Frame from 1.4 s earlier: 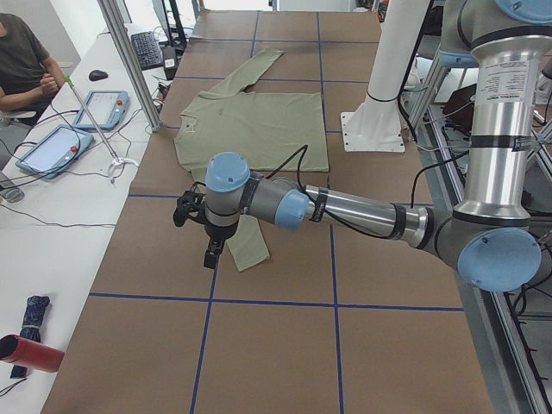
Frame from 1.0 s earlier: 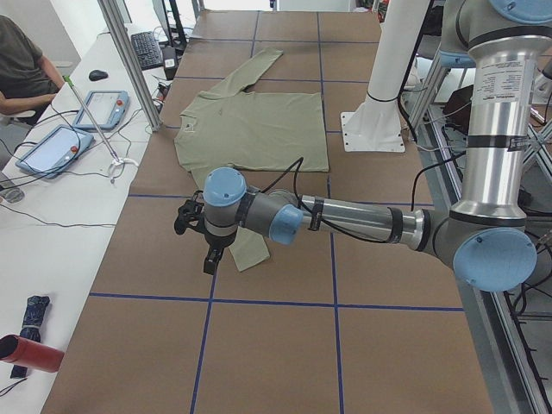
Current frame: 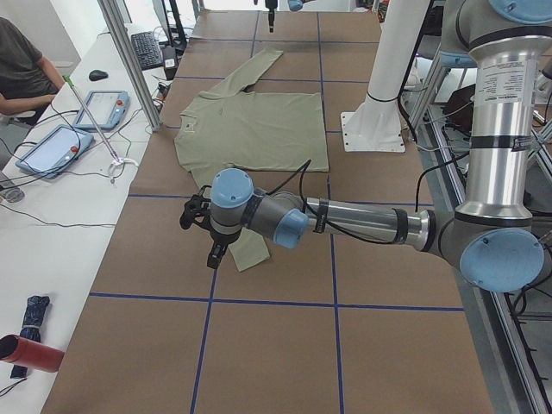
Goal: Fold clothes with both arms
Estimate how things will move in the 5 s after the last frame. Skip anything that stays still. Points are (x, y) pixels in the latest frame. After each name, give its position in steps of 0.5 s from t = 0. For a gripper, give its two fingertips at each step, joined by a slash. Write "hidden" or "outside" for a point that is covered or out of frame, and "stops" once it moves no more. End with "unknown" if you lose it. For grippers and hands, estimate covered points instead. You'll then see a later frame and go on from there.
robot's right gripper: (273, 33)/(273, 28) (267, 45)/(268, 39) (266, 49)/(268, 44) (268, 50)/(269, 45) (269, 51)/(270, 48) (268, 50)/(268, 50) (264, 47)/(264, 47) (250, 60)/(251, 59) (228, 84)/(228, 84) (222, 119)/(222, 119) (225, 135)/(225, 135)

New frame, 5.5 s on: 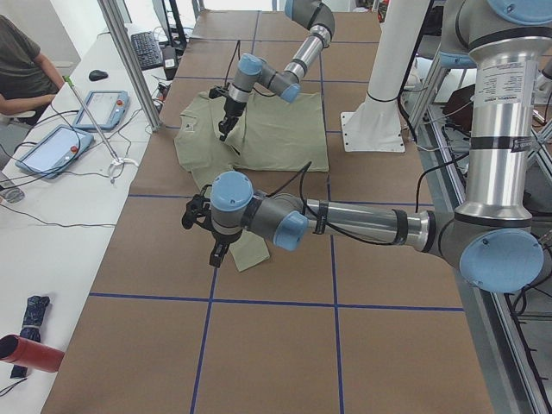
olive green long-sleeve shirt: (246, 146) (246, 146) (246, 146) (246, 146) (246, 146) (246, 145) (246, 144) (246, 143) (247, 139) (249, 132) (251, 130)
robot's left gripper: (218, 260)/(231, 233) (226, 250)/(239, 225) (233, 257)/(241, 231) (236, 267)/(240, 244) (237, 273)/(241, 252) (240, 273)/(244, 254) (242, 270)/(245, 257) (242, 249)/(242, 248) (243, 182)/(243, 181) (241, 96)/(241, 96) (237, 68)/(236, 67)
robot's right gripper: (222, 140)/(222, 140) (216, 142)/(222, 140) (213, 131)/(227, 129) (220, 115)/(233, 113) (223, 113)/(234, 111) (223, 113)/(235, 112) (223, 113)/(235, 112) (224, 112)/(235, 111) (237, 90)/(244, 89) (241, 70)/(246, 66) (251, 53)/(254, 49)

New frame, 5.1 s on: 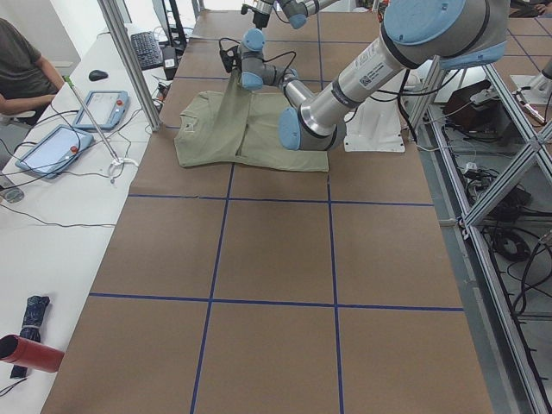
robot's left gripper: (238, 69)/(238, 68) (244, 77)/(243, 73) (251, 79)/(246, 65) (261, 86)/(257, 72) (274, 99)/(271, 84) (277, 113)/(275, 98) stops
robot's right gripper: (252, 52)/(254, 48) (253, 50)/(256, 46) (253, 50)/(256, 46) (258, 55)/(263, 52) (275, 74)/(282, 72) (296, 91)/(303, 87) (306, 95)/(312, 91) (309, 94)/(315, 90) (312, 95)/(317, 91) stops

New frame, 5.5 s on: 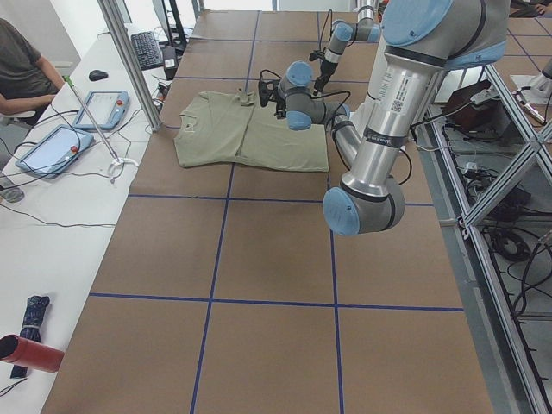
robot's left gripper: (276, 115)/(274, 100) (276, 115)/(274, 100) (276, 116)/(273, 101) (282, 135)/(278, 121) (310, 159)/(305, 146) (323, 169)/(317, 157) (323, 173)/(318, 162) (326, 173)/(320, 162) (324, 166)/(324, 166) (331, 149)/(331, 149) (342, 137)/(342, 136)
robot's right gripper: (315, 96)/(320, 92) (317, 97)/(321, 94) (321, 95)/(321, 95) (322, 89)/(322, 89) (322, 88)/(322, 88) (322, 88)/(323, 88) (322, 88)/(323, 88) (323, 88)/(323, 88) (323, 88)/(323, 88) (325, 86)/(325, 86) (327, 77)/(327, 77)

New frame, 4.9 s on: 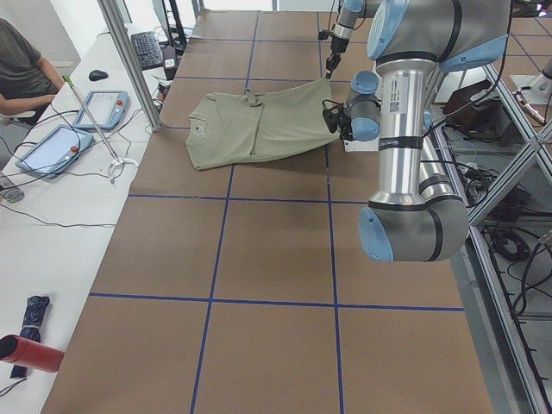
olive green long-sleeve shirt: (258, 126) (251, 128) (245, 129) (238, 130) (233, 130) stops
robot's left gripper: (341, 138)/(341, 138) (325, 125)/(325, 124) (276, 126)/(276, 125) (242, 134)/(242, 133) (220, 146)/(220, 145) (211, 160)/(211, 160) (210, 162)/(210, 161) (209, 161)/(209, 160) (211, 165)/(210, 155) (213, 162)/(212, 151) (217, 158)/(216, 147)
robot's right gripper: (328, 79)/(328, 79) (313, 70)/(313, 70) (275, 76)/(275, 76) (245, 72)/(245, 72) (226, 79)/(227, 79) (219, 87)/(219, 87) (218, 88)/(219, 88) (218, 89)/(218, 89) (216, 89)/(221, 86) (241, 89)/(248, 85) (258, 90)/(266, 86)

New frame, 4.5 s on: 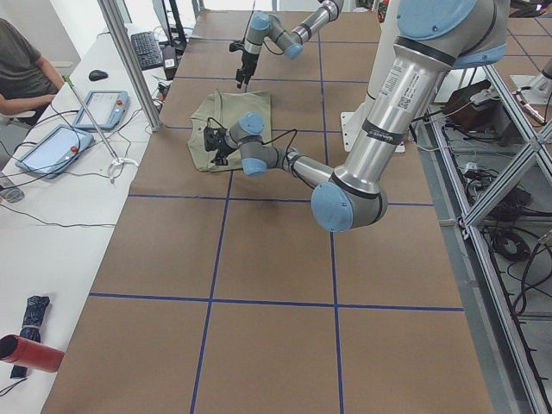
olive green long-sleeve shirt: (230, 132) (230, 132) (230, 132) (233, 131) (256, 121) (280, 110) (296, 106) (304, 107) stops
robot's left gripper: (213, 162)/(212, 151) (217, 158)/(216, 147) (217, 159)/(216, 147) (217, 159)/(216, 148) (217, 158)/(217, 146) (231, 144)/(230, 132) (252, 131)/(250, 118) (270, 128)/(266, 115) (291, 138)/(286, 127) (298, 144)/(293, 133) (295, 148)/(291, 137)
robot's right gripper: (240, 89)/(247, 85) (258, 90)/(266, 86) (263, 95)/(271, 91) (267, 94)/(268, 94) (283, 81)/(284, 80) (322, 67)/(323, 67) (361, 71)/(362, 70) (352, 80)/(359, 72) (313, 72)/(324, 67) (301, 74)/(313, 69) (300, 75)/(312, 70)

